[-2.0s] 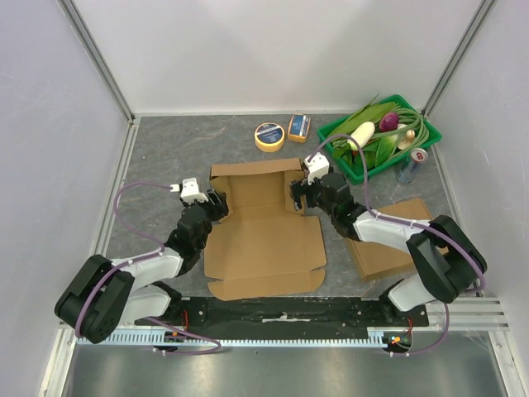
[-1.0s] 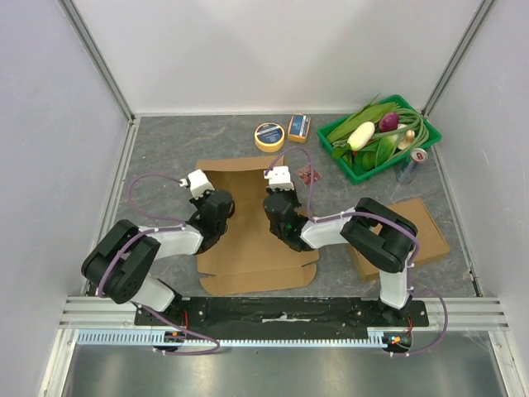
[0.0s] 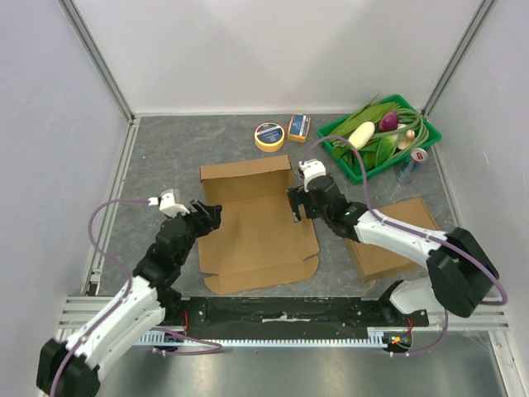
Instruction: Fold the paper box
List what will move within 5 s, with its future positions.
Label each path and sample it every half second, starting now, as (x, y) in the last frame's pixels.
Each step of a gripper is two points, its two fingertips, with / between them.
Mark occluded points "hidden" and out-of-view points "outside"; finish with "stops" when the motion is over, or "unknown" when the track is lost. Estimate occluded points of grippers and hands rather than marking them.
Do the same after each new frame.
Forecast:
brown cardboard box with flaps: (256, 224) (256, 224) (251, 223) (249, 220) (247, 208) (245, 205) (234, 213) (231, 213) (242, 200) (246, 181) (244, 189)
robot's left gripper: (203, 211)/(218, 205) (237, 239)/(244, 241) (285, 261)/(299, 287) (280, 254)/(286, 282) (285, 257)/(285, 257) (271, 191)/(271, 191) (228, 151)/(228, 151) (201, 151)/(201, 151) (184, 168)/(201, 145) (188, 165)/(207, 167) (198, 151)/(204, 154)
robot's right gripper: (294, 207)/(318, 197) (307, 238)/(324, 234) (306, 235)/(306, 235) (306, 235)/(306, 235) (307, 231)/(307, 231) (328, 136)/(350, 139) (290, 213)/(309, 193) (268, 222)/(287, 202) (288, 180)/(288, 180) (290, 165)/(290, 165) (288, 164)/(288, 164)

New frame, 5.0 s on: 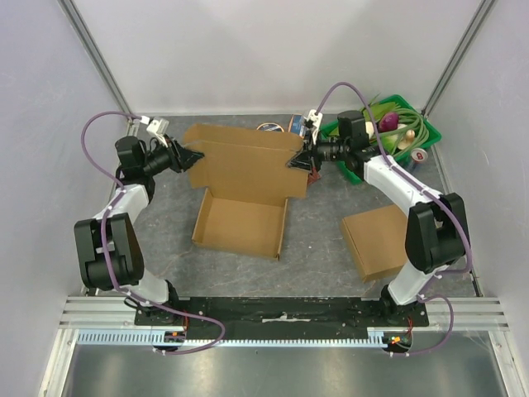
brown cardboard box with flaps: (244, 189) (233, 176) (226, 174) (227, 174) (229, 175) (232, 176) (232, 178) (222, 185) (222, 185) (224, 186) (228, 188)
small red packet: (308, 175) (308, 175) (308, 175) (309, 176) (310, 175) (307, 173) (296, 191) (296, 192) (300, 191) stops
robot's left gripper: (199, 152)/(202, 154) (178, 157)/(178, 157) (173, 160)/(173, 160) (176, 162)/(176, 162) (177, 162)/(177, 162) (181, 162)/(181, 162) (177, 163)/(177, 163) (169, 166)/(169, 166) (169, 165)/(169, 165) (173, 165)/(173, 165) (175, 166)/(175, 166)
robot's right gripper: (288, 164)/(288, 164) (311, 151)/(333, 148) (292, 172)/(311, 161) (297, 175)/(316, 163) (301, 174)/(305, 172) (303, 166)/(303, 166) (284, 174)/(302, 164) (289, 194)/(308, 182) (291, 192)/(300, 185) (295, 184)/(295, 183) (290, 185)/(304, 178)

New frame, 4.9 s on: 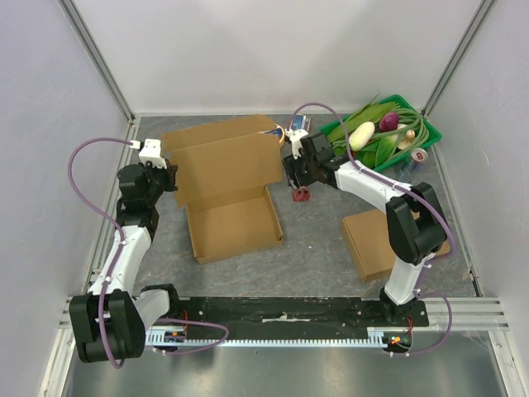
brown cardboard box with flaps: (228, 188) (225, 188) (225, 187) (230, 189) (240, 190) (244, 189) (243, 182) (246, 188) (251, 205) (251, 215) (251, 224)
small red packet: (301, 194) (301, 192) (300, 190) (294, 187) (222, 243) (221, 245) (222, 233) (225, 232) (229, 241) (227, 246) (226, 251)
robot's left gripper: (175, 166)/(175, 166) (174, 166)/(174, 166) (172, 166)/(172, 166) (177, 165)/(177, 165) (191, 164)/(191, 164) (196, 162)/(196, 162) (192, 149)/(192, 149) (201, 160)/(201, 160) (203, 176)/(203, 176) (205, 184)/(205, 184) (206, 190)/(206, 190)
robot's right gripper: (290, 183)/(304, 176) (288, 196)/(299, 191) (292, 191)/(292, 191) (286, 184)/(286, 184) (289, 177)/(308, 167) (292, 165)/(297, 161) (281, 152)/(281, 152) (288, 169)/(288, 169) (293, 183)/(293, 183) (294, 194)/(294, 194) (286, 207)/(297, 205)

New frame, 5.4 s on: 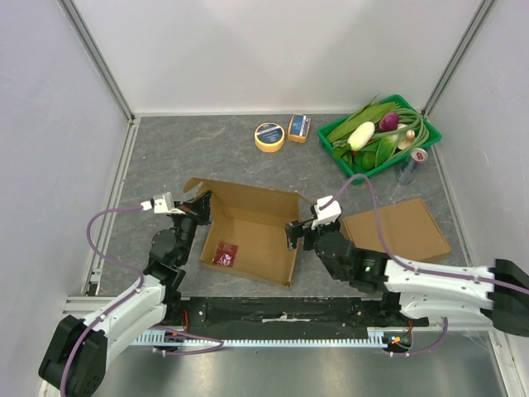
brown cardboard box with flaps: (250, 231) (251, 229) (254, 218) (261, 203) (262, 208) (263, 214) (263, 218) (258, 219) (257, 211) (265, 210) (269, 214)
small red packet: (225, 254) (226, 254) (234, 250) (243, 236) (244, 225) (244, 214) (245, 209) (240, 207) hidden hidden hidden
robot's left gripper: (209, 191)/(209, 191) (209, 191)/(209, 191) (207, 185)/(207, 185) (215, 168)/(215, 168) (219, 164)/(219, 164) (225, 182)/(225, 182) (227, 187)/(227, 187) (222, 189)/(223, 188) (206, 203)/(219, 205) (216, 187)/(226, 186) (242, 218)/(244, 218)
robot's right gripper: (286, 223)/(313, 214) (284, 220)/(306, 211) (301, 204)/(301, 204) (303, 181)/(303, 181) (304, 193)/(304, 193) (300, 203)/(315, 201) (297, 207)/(321, 188) (267, 196)/(273, 185) (265, 193)/(265, 193) (268, 223)/(272, 214) (275, 240)/(293, 224)

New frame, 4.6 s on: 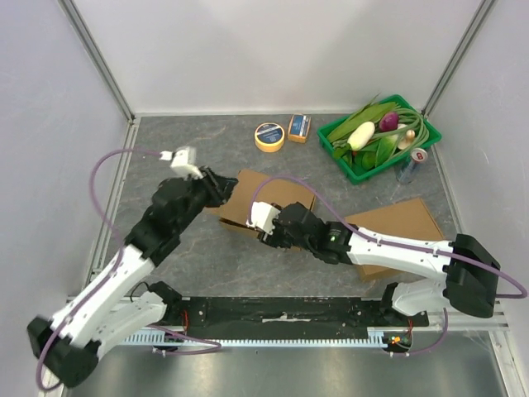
brown cardboard box with flaps: (268, 210) (269, 215) (269, 217) (269, 217) (271, 215) (271, 215) (271, 215) (273, 219) stops
robot's left gripper: (228, 180)/(235, 179) (242, 217)/(244, 217) (235, 201)/(243, 200) (224, 192)/(234, 189) (236, 189)/(241, 187) (210, 190)/(211, 189) (236, 242)/(236, 242) (239, 259)/(239, 259) (244, 252)/(250, 254) (232, 218)/(246, 219) (211, 213)/(229, 205)
robot's right gripper: (269, 234)/(275, 217) (276, 233)/(294, 220) (288, 240)/(293, 237) (306, 204)/(325, 203) (307, 209)/(319, 209) (287, 152)/(301, 149) (252, 166)/(254, 165) (250, 176)/(254, 171) (275, 165)/(295, 158) (306, 207)/(322, 206) (313, 206)/(316, 206)

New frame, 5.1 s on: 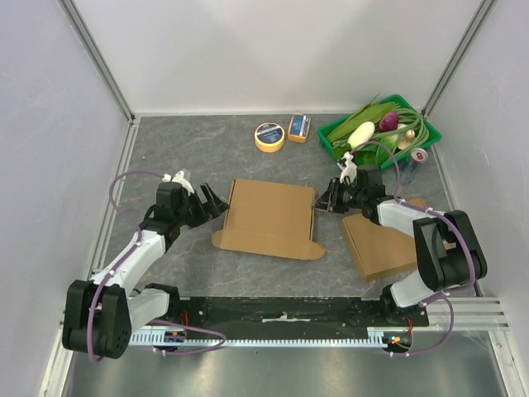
brown cardboard box with flaps: (269, 219) (273, 218) (277, 218) (281, 217) (280, 217) (270, 210) (268, 223) (269, 226) (268, 219) (269, 219) (283, 210)
robot's left gripper: (209, 215)/(227, 207) (221, 215)/(238, 208) (230, 217)/(244, 210) (240, 220)/(251, 213) (248, 221)/(253, 215) (235, 213)/(241, 205) (232, 233)/(237, 222) (234, 234)/(238, 221) (234, 234)/(239, 217) (200, 214)/(217, 205) (196, 198)/(214, 199)
robot's right gripper: (314, 206)/(317, 206) (317, 205)/(319, 205) (321, 203)/(322, 203) (325, 201)/(326, 202) (322, 200)/(342, 201) (256, 242)/(269, 211) (245, 267)/(250, 234) (253, 251)/(256, 225) (256, 242)/(258, 225) (256, 236)/(258, 216) (271, 217)/(275, 198)

